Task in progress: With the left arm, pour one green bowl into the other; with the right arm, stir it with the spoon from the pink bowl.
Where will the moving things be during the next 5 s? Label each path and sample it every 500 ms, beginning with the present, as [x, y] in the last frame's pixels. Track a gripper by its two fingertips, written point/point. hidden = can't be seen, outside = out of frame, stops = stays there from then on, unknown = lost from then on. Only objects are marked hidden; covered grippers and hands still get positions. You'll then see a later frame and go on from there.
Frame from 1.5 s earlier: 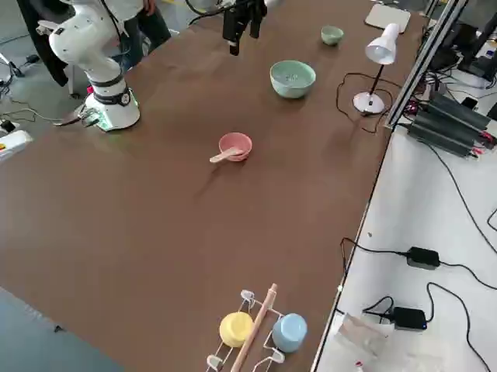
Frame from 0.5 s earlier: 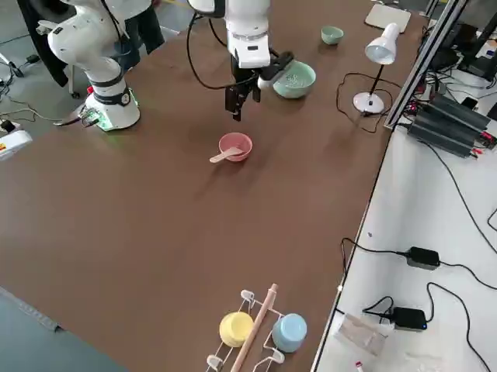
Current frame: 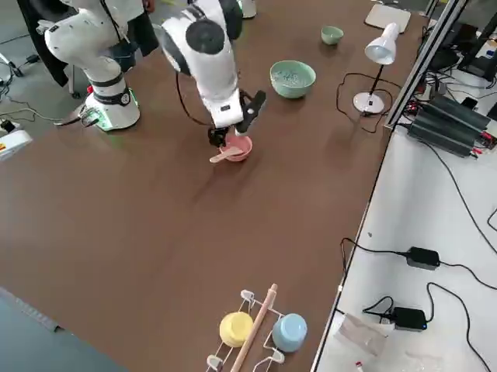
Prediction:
small green bowl: [332, 35] [332, 35] [332, 35] [332, 35] [332, 35] [337, 28] [345, 18] [350, 10] [344, 14] [337, 18] [330, 23]
robot's left gripper: outside [346, 4]/[350, 1] [335, 24]/[339, 21] [332, 32]/[336, 29] [333, 34]/[336, 31] [335, 32]/[335, 32] [347, 16]/[347, 16] [351, 2]/[351, 2] [339, 3]/[339, 2] [331, 5]/[331, 4] [326, 22]/[326, 22]
robot's right gripper: [225, 143]/[239, 120] [211, 171]/[222, 147] [205, 175]/[215, 154] [208, 170]/[216, 149] [209, 169]/[214, 148] [212, 166]/[216, 147] [209, 165]/[213, 149] [209, 162]/[213, 151] stops

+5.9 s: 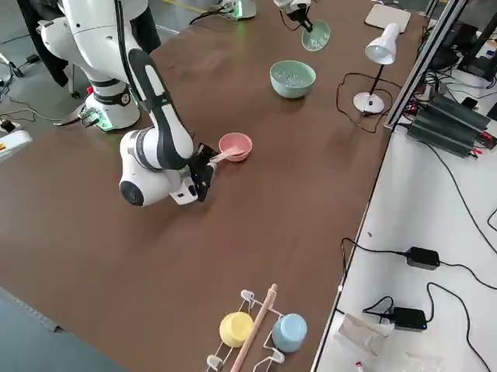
small green bowl: [315, 36] [315, 39] [315, 42] [312, 43] [310, 45] [308, 44] [307, 43] [305, 43] [322, 30] [339, 16] [348, 10]
light wooden spoon: [227, 155] [228, 154] [228, 153] [229, 150] [231, 147] hidden hidden hidden hidden hidden [296, 62]
robot's left gripper: [311, 30]/[310, 29] [310, 31]/[309, 31] [310, 38]/[310, 37] [309, 39]/[308, 39] [306, 39]/[305, 39] [303, 37]/[302, 36] [303, 35]/[303, 34] [301, 35]/[301, 35] [309, 28]/[309, 27] [322, 11]/[321, 10] outside
robot's right gripper: [214, 160]/[216, 153] [215, 158]/[216, 155] [216, 157]/[216, 156] [216, 157]/[217, 155] [218, 152]/[218, 151] [220, 142]/[221, 140] [234, 120]/[234, 119] [259, 92]/[260, 90] [267, 85]/[268, 83] [287, 62]/[288, 60] [296, 41]/[297, 40]

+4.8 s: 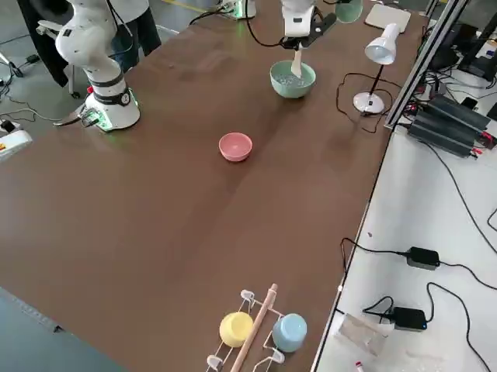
small green bowl: [349, 9] [346, 13] [344, 17] [342, 22] [339, 26] [337, 29] stops
robot's left gripper: [340, 1]/[340, 0] outside [350, 2]/[350, 1] [340, 16]/[340, 15] [338, 18]/[338, 18] [335, 26]/[335, 25] [338, 26]/[337, 21] outside outside outside outside
robot's right gripper: [296, 48]/[297, 47] [295, 32]/[296, 32] [293, 30]/[294, 29] [291, 46]/[292, 46] [290, 51]/[291, 50] [291, 46]/[292, 46] [302, 47]/[303, 46] [296, 56]/[297, 56] [292, 55]/[293, 54] [301, 49]/[302, 48] [295, 53]/[297, 52]

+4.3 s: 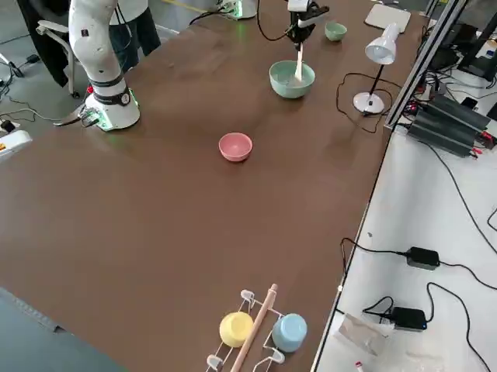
light wooden spoon: [299, 63] [297, 60] [295, 57] [294, 57] [294, 63] [288, 71] [279, 80] [267, 90] [252, 101] [245, 108] [233, 119]
robot's right gripper: [299, 49]/[300, 49] [299, 53]/[300, 52] [296, 49]/[297, 48] [300, 30]/[302, 29] [298, 38]/[299, 37] [294, 54]/[295, 53] [282, 63]/[283, 63] [269, 76]/[270, 75] [249, 88]/[250, 87] [242, 97]/[243, 96] [228, 107]/[229, 106]

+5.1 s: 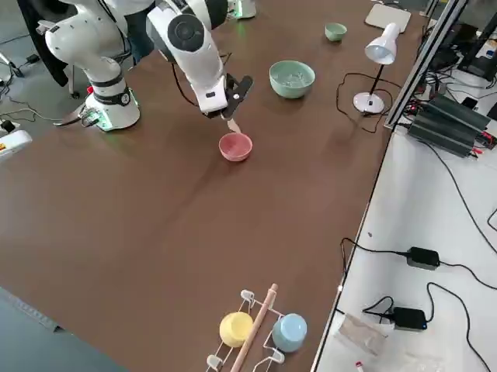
light wooden spoon: [231, 122] [228, 125] [226, 128] [224, 132] [226, 136] [227, 141] [227, 146] [228, 150] [228, 154] stops
robot's right gripper: [225, 111]/[226, 109] [216, 119]/[217, 117] [212, 128]/[213, 126] [217, 132]/[218, 130] [217, 136]/[218, 135] [215, 143]/[216, 141] [215, 145]/[217, 142] [216, 150]/[219, 142] [215, 157]/[221, 141] [213, 162]/[222, 141] [216, 167]/[225, 143]

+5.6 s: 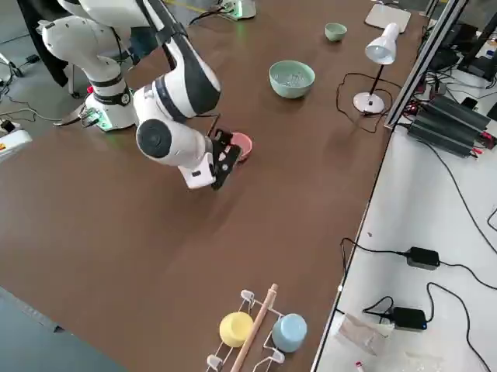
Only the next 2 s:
robot's right gripper: [216, 171]/[230, 146] [237, 146]/[253, 123] [260, 105]/[274, 85] [256, 76]/[270, 58] [245, 60]/[260, 42]

